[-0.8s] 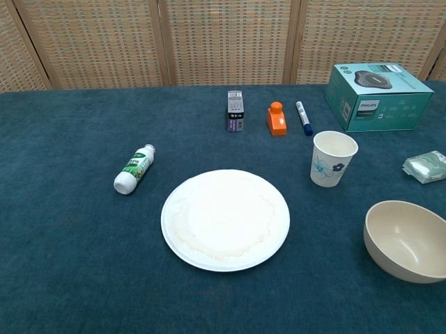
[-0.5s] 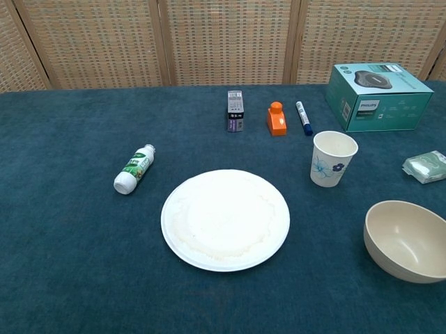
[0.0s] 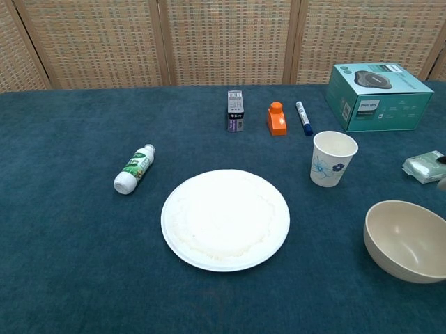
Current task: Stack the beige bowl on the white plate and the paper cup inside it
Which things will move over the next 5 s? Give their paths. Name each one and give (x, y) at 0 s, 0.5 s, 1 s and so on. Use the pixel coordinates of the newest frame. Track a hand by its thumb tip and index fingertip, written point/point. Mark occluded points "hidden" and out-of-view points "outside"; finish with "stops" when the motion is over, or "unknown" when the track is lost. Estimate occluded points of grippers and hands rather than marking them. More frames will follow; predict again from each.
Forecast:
beige bowl: (410, 241) (408, 239) (395, 233) (343, 198) (260, 163) (219, 182) (223, 196) (228, 200) stops
floral paper cup: (332, 158) (332, 158) (332, 158) (332, 158) (332, 158) (332, 158) (332, 158) (332, 158) (332, 158) (331, 156) (324, 145)
right robot hand: outside outside (431, 272)/(407, 250) (388, 219)/(378, 205) (298, 179)/(288, 164) (246, 194)/(237, 181) (250, 214)/(221, 187) (291, 191)/(248, 148) (337, 173)/(302, 135) (357, 178)/(337, 153) (341, 156)/(336, 145)

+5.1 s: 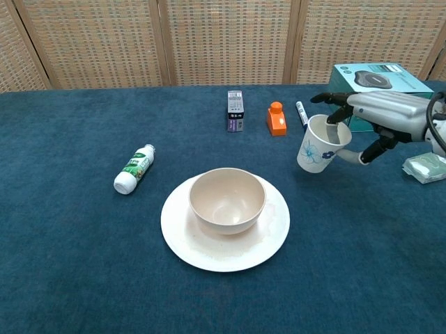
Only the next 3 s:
floral paper cup: (323, 143) (266, 118) (218, 166) (230, 188) (229, 190) stops
right robot hand: (337, 152)/(335, 143) (286, 129)/(284, 117) (237, 175)/(233, 168) (249, 196)/(245, 190) (311, 181)/(290, 138) (373, 165)/(335, 87) (410, 156)/(362, 56)

